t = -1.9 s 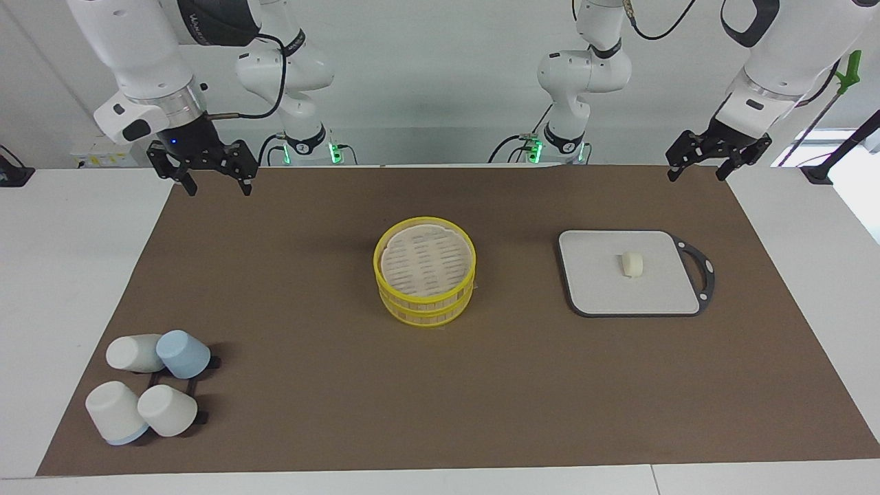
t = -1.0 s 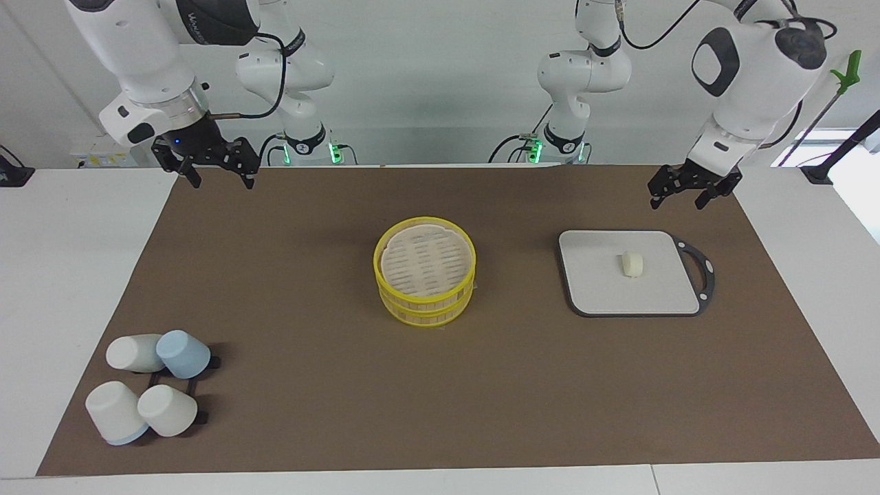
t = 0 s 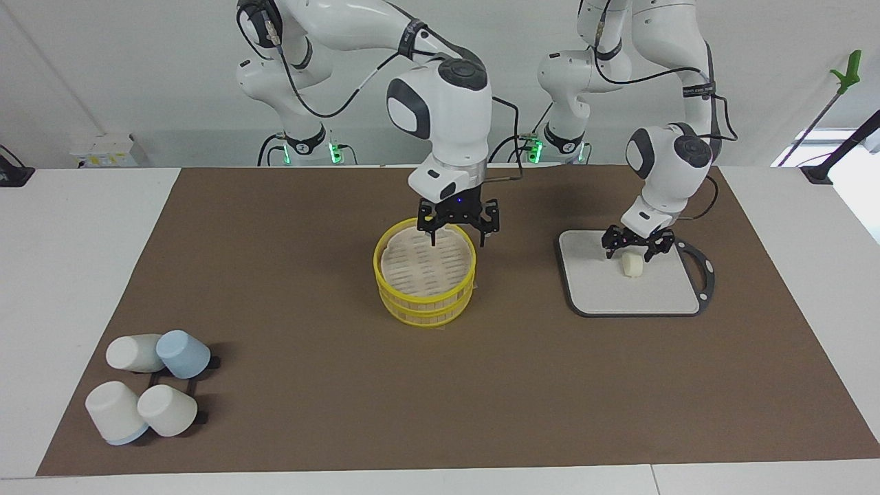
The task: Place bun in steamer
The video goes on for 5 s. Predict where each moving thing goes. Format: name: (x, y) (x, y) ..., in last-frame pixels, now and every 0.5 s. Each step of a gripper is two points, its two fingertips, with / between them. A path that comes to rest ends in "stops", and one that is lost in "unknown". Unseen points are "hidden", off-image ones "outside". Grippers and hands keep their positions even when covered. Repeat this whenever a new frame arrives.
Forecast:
small white bun: (633, 264) (633, 264) (635, 261) (647, 244) (648, 226) (616, 232) (499, 250) (433, 263) stops
yellow-rimmed steamer lid: (425, 263) (425, 263) (425, 263) (425, 262) (421, 261) (339, 254) (233, 255) (179, 255) (187, 255) (196, 257) (285, 255)
robot's left gripper: (610, 257)/(645, 260) (617, 261)/(638, 263) (627, 262)/(638, 263) (636, 236)/(648, 236) (637, 222)/(651, 222) (607, 229)/(620, 227) (445, 252)/(458, 251) (425, 265)/(438, 264) (417, 262)/(452, 259) (552, 235)/(592, 227) (651, 209)/(693, 204)
robot's right gripper: (435, 245)/(479, 246) (451, 271)/(491, 271) (460, 267)/(484, 267) (464, 267)/(479, 267) (470, 265)/(474, 265) (397, 253)/(401, 253) (275, 246)/(280, 246) (245, 245)/(250, 244) (250, 244)/(254, 244) (252, 246)/(256, 245) (340, 248)/(344, 247)

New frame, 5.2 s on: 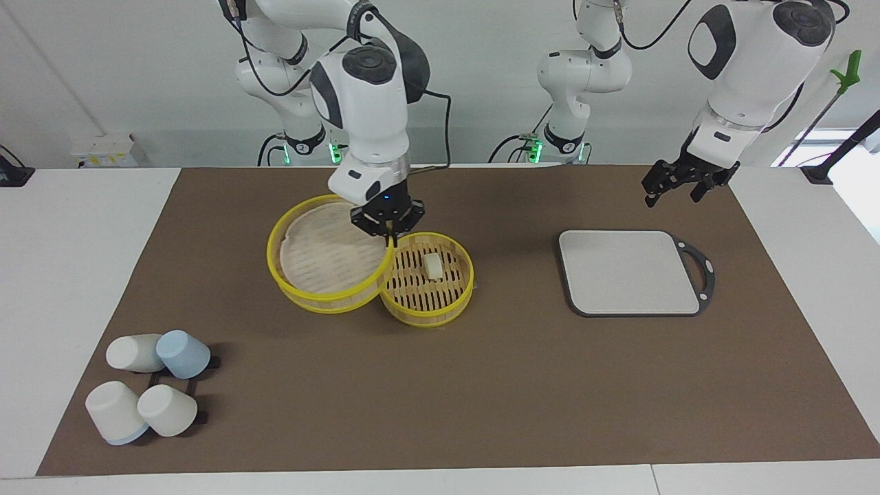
yellow-rimmed steamer lid: (331, 254) (402, 262) (420, 258) stops
robot's left gripper: (652, 204)/(694, 199) (661, 190)/(703, 184) (661, 197)/(703, 192) (667, 182)/(710, 177) stops
robot's right gripper: (389, 246)/(393, 246) (455, 259)/(459, 259) (470, 257)/(474, 257) (470, 256)/(474, 256) (470, 258)/(474, 258) (472, 263)/(476, 263) (471, 263)/(475, 263) (467, 263)/(479, 262) (452, 271)/(491, 267) (428, 263)/(470, 261) (285, 246)/(336, 244)

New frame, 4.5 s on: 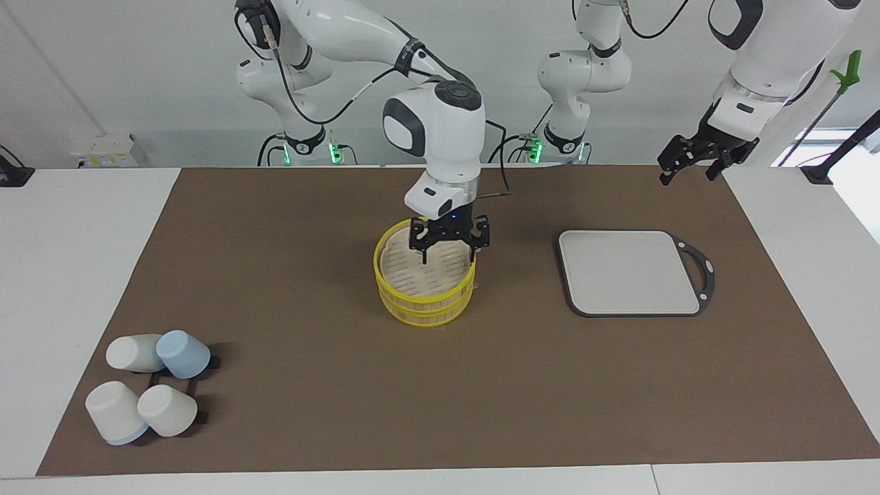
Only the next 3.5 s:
robot's right gripper: (426, 263)/(469, 261) (282, 245)/(334, 244) (202, 202)/(254, 205) (200, 197)/(252, 199) (190, 201)/(241, 204) (181, 192)/(232, 196) (177, 192)/(228, 197) (175, 193)/(225, 198)

